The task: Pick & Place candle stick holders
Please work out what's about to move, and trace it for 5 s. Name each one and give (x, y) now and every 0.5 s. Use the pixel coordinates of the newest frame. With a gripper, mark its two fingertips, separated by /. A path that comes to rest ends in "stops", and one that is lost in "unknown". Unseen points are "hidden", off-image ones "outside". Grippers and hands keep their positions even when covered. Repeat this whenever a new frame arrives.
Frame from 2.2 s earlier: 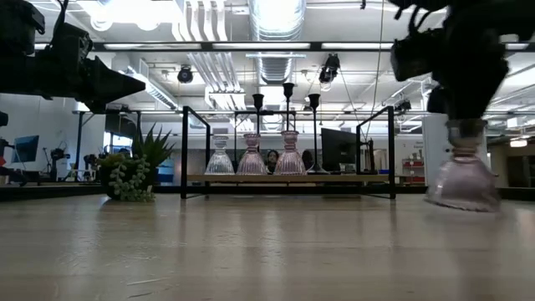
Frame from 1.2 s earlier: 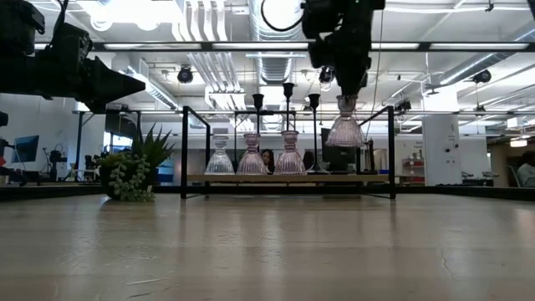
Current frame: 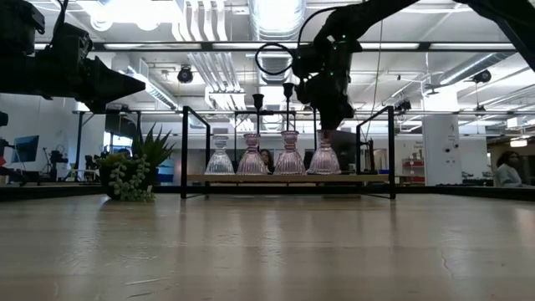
robot's right gripper: (326, 140)/(326, 140) (326, 141)/(327, 141) (327, 142)/(328, 142) (326, 142)/(328, 143) (324, 142)/(327, 143) (326, 142)/(329, 143) (325, 138)/(328, 139) (332, 113)/(334, 115) (375, 67)/(375, 72) (510, 50)/(504, 59) outside

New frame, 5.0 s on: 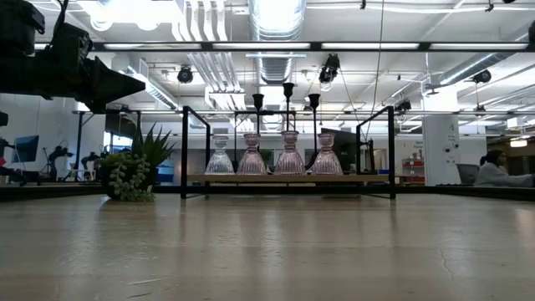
clear ribbed glass candlestick holder: hidden hidden hidden (532, 176) (459, 117) (392, 99) (366, 113) (361, 131) (360, 144) (358, 155) (357, 155)
robot's right gripper: outside outside outside outside (460, 90)/(459, 91) (391, 71)/(390, 71) (360, 99)/(360, 99) (360, 116)/(360, 116) (361, 132)/(361, 132) (358, 140)/(357, 141) (356, 141)/(356, 141)

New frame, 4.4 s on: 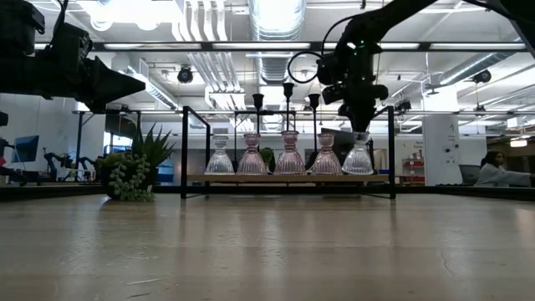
robot's right gripper: (358, 140)/(358, 140) (356, 140)/(356, 141) (356, 141)/(355, 141) (355, 142)/(354, 143) (352, 143)/(351, 143) (353, 144)/(352, 144) (355, 144)/(354, 144) (353, 140)/(352, 140) (350, 126)/(349, 126) (346, 72)/(344, 73) (341, 34)/(341, 35)

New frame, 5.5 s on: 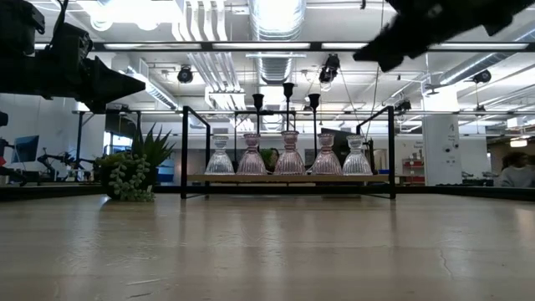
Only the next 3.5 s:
robot's right gripper: (353, 57)/(353, 57) (395, 69)/(395, 69) (418, 80)/(418, 80) (423, 66)/(423, 66) (427, 62)/(427, 62) stops

